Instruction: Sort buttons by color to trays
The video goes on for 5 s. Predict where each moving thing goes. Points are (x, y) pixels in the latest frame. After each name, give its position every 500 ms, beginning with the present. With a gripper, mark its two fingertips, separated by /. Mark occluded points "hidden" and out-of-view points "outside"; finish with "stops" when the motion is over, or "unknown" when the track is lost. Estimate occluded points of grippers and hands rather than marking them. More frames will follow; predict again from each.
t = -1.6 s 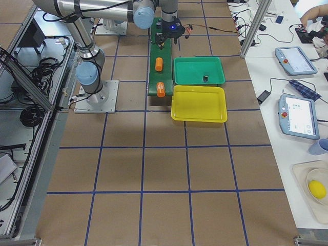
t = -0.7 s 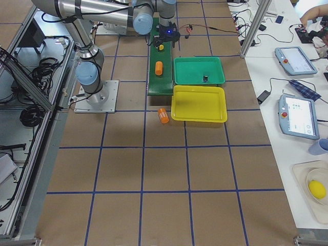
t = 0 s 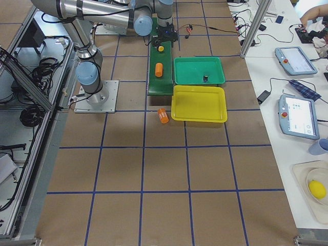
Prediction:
yellow push button: (161, 48) (161, 50) (161, 51) (161, 53) (161, 55) (161, 57) (161, 58) (161, 60) (162, 61) (168, 60) (176, 68)
plain orange cylinder: (159, 70) (159, 72) (159, 74) (159, 76) (159, 78) (159, 80) (159, 82) (159, 84) (159, 86) (158, 88) (157, 94)
robot's left gripper: (170, 6)/(166, 5) (172, 6)/(168, 5) (166, 14)/(161, 13) (164, 19)/(160, 18) (168, 16)/(160, 16) (171, 7)/(163, 7) outside outside outside outside outside
robot's right gripper: (171, 48)/(157, 51) (168, 51)/(155, 54) (169, 52)/(157, 55) (170, 52)/(157, 55) (169, 56)/(157, 59) (170, 55)/(158, 58) (169, 56)/(157, 59) (167, 57)/(155, 59) (164, 59)/(158, 60) (166, 59)/(162, 60) (176, 58)/(172, 60)

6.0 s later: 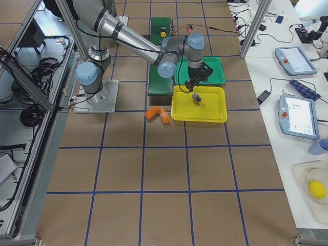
yellow push button: (197, 98) (200, 97) (203, 95) (205, 94) stops
green push button: (159, 44) hidden hidden hidden hidden (159, 58) (159, 59) (159, 60) (159, 61) (159, 63) (158, 65)
robot's right gripper: (196, 88)/(192, 91) (192, 74)/(182, 83) (173, 57)/(161, 64) (167, 58)/(153, 63) (165, 58)/(151, 61) (165, 58)/(152, 61) (163, 61)/(150, 63) (165, 60)/(152, 63) (166, 61)/(153, 63) (167, 63)/(154, 65) (167, 65)/(154, 67)

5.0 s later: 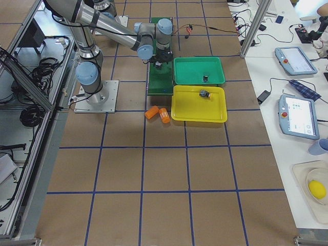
green push button: (158, 65) (163, 65) (169, 66) (180, 70) (191, 75) stops
yellow push button: hidden hidden hidden hidden (163, 55) (163, 56) (163, 58) (163, 60) (163, 61) (163, 63) (163, 65)
robot's right gripper: (167, 65)/(154, 67) (165, 67)/(158, 69) (172, 65)/(167, 66) (191, 66)/(186, 68) (196, 61)/(185, 66) (178, 52)/(165, 55) (172, 55)/(158, 57) (176, 59)/(163, 61) (175, 57)/(163, 59) (174, 59)/(162, 62) (170, 63)/(158, 65)

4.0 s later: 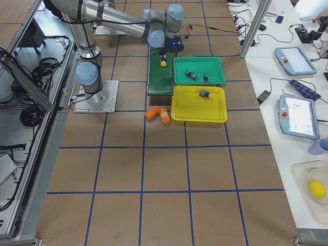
yellow push button: (163, 61) (163, 63) (163, 65) (164, 66) (167, 65) (172, 67) (179, 73) (183, 81) (185, 92) (188, 102) (188, 103)
robot's right gripper: (175, 57)/(163, 59) (174, 59)/(162, 62) (170, 63)/(158, 65) (167, 65)/(157, 67) (166, 65)/(161, 66) (172, 60)/(167, 62) (180, 73)/(175, 76) (190, 82)/(186, 86) (193, 86)/(188, 89) (194, 84)/(186, 89) (191, 65)/(182, 73)

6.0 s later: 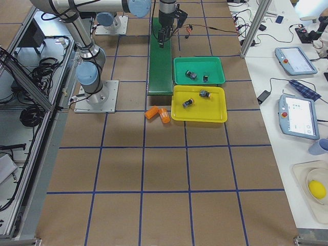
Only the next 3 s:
robot's right gripper: (168, 38)/(162, 47) (163, 37)/(157, 47) (160, 35)/(157, 45) (160, 35)/(158, 46) stops

